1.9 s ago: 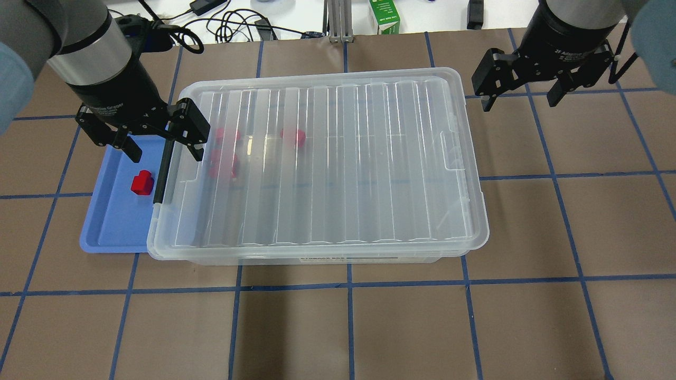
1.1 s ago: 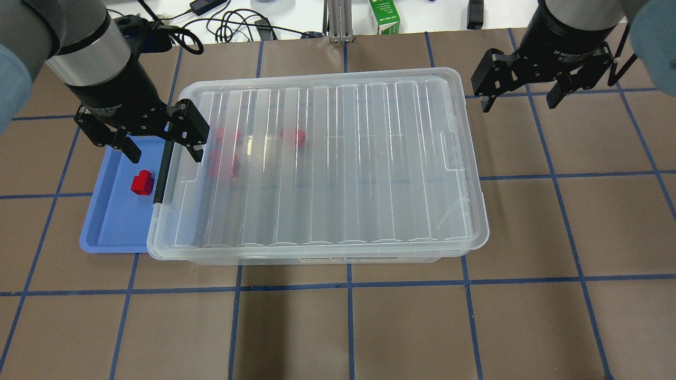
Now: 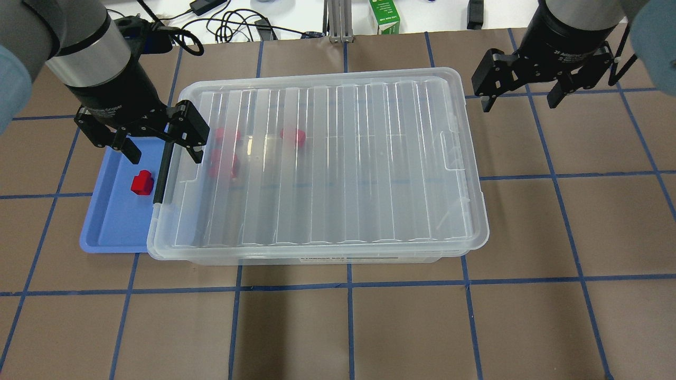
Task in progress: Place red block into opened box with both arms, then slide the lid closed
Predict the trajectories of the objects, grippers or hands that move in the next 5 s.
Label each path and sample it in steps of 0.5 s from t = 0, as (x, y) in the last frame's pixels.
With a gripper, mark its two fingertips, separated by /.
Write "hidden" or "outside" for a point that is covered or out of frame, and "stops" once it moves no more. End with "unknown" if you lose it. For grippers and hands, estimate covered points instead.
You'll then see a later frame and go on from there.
clear plastic lid: (320, 163) (320, 163) (320, 163) (320, 163) (320, 162) (325, 162) (337, 160) (358, 160) (377, 159) (393, 159) (408, 159)
robot's left gripper: (141, 159)/(198, 158) (141, 161)/(197, 160) (140, 160)/(196, 159) (137, 160)/(194, 158) (135, 159)/(192, 157) (135, 159)/(192, 157) (135, 159)/(192, 157) (117, 158)/(175, 155) (57, 154)/(110, 151) (31, 158)/(77, 158) (57, 170)/(98, 170)
robot's right gripper: (487, 106)/(547, 103) (486, 107)/(546, 104) (474, 124)/(528, 121) (458, 141)/(505, 139) (457, 146)/(500, 144) (463, 146)/(501, 144) (475, 145)/(507, 142) (494, 143)/(526, 139) (513, 142)/(545, 138) (528, 142)/(561, 137) (545, 143)/(577, 136)

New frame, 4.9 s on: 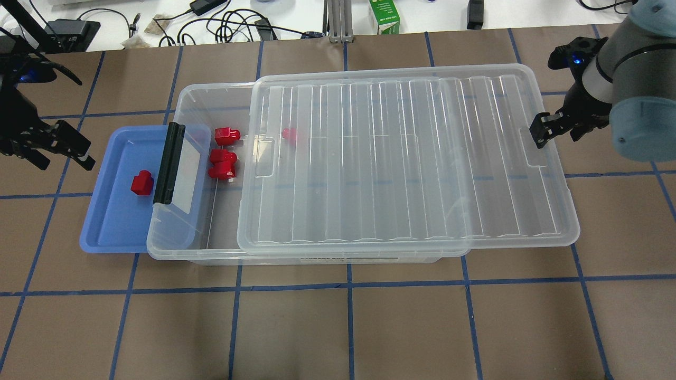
clear plastic lid: (405, 159) (419, 158) (425, 158) (430, 158) (437, 158) (448, 159) stops
red block: (142, 183) (142, 183) (142, 183) (142, 183) (142, 183) (142, 183) (142, 183) (139, 175) (116, 144) (128, 119) (154, 104)
robot's left gripper: (49, 167)/(91, 167) (76, 180)/(115, 180) (91, 185)/(127, 185) (105, 188)/(138, 188) (114, 194)/(147, 192) (119, 196)/(151, 194) (132, 198)/(149, 197) (134, 189)/(146, 188) (110, 161)/(122, 160) (101, 124)/(115, 123) (154, 115)/(169, 113)
robot's right gripper: (540, 143)/(572, 136) (555, 142)/(588, 136) (563, 143)/(597, 135) (566, 143)/(601, 135) (574, 143)/(610, 135) (588, 144)/(625, 136) (586, 143)/(627, 135) (583, 134)/(633, 125) (606, 106)/(664, 100) (559, 86)/(622, 90) (480, 80)/(539, 86)

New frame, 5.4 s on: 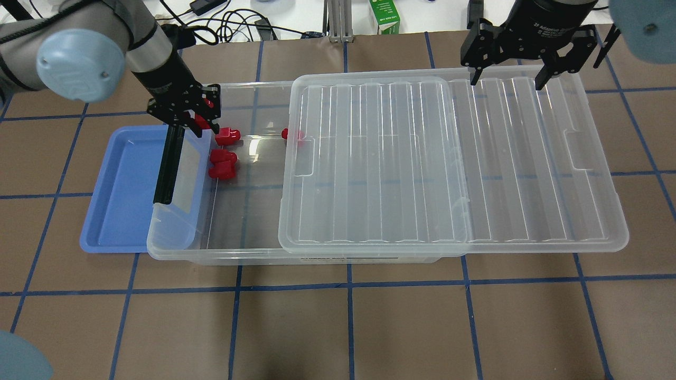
red block: (204, 118) (228, 154) (235, 166) (241, 172) (245, 177) (248, 180) stops
robot's left gripper: (202, 135)/(216, 132) (227, 167)/(241, 164) (234, 179)/(247, 176) (238, 184)/(251, 182) (244, 189)/(256, 187) (244, 193)/(257, 191) (230, 189)/(264, 183) (218, 166)/(255, 159) (184, 133)/(228, 127) (144, 130)/(198, 125) (137, 158)/(194, 153)
robot's right gripper: (476, 80)/(535, 85) (476, 79)/(535, 84) (476, 78)/(535, 83) (476, 78)/(535, 84) (476, 79)/(536, 84) (476, 80)/(535, 85) (477, 82)/(535, 86) (484, 80)/(543, 82) (547, 75)/(609, 72) (621, 83)/outside (630, 122)/outside

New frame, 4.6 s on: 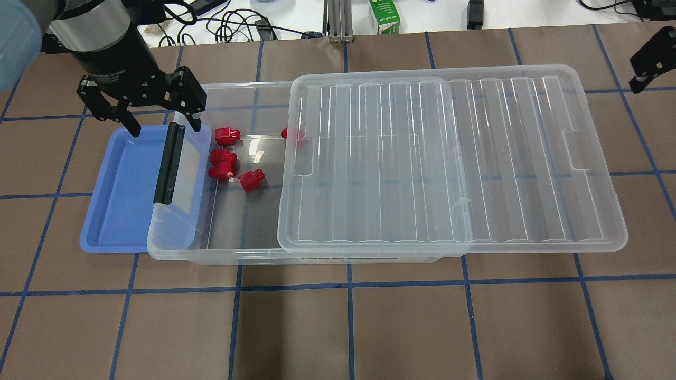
clear plastic lid: (449, 159) (449, 159) (449, 159) (449, 159) (443, 159) (419, 159) (382, 159) (344, 161) (325, 162) stops
robot's left gripper: (141, 133)/(196, 128) (137, 163)/(194, 158) (138, 176)/(195, 172) stops
robot's right gripper: (633, 88)/outside (623, 130)/(675, 126) (617, 153)/(664, 149) (614, 157)/(661, 155) (602, 161)/(649, 160) (576, 157)/(623, 157) (538, 151)/(584, 152) (500, 147)/(545, 147) (479, 149)/(525, 149) (485, 131)/(532, 129) (492, 107)/(548, 106)

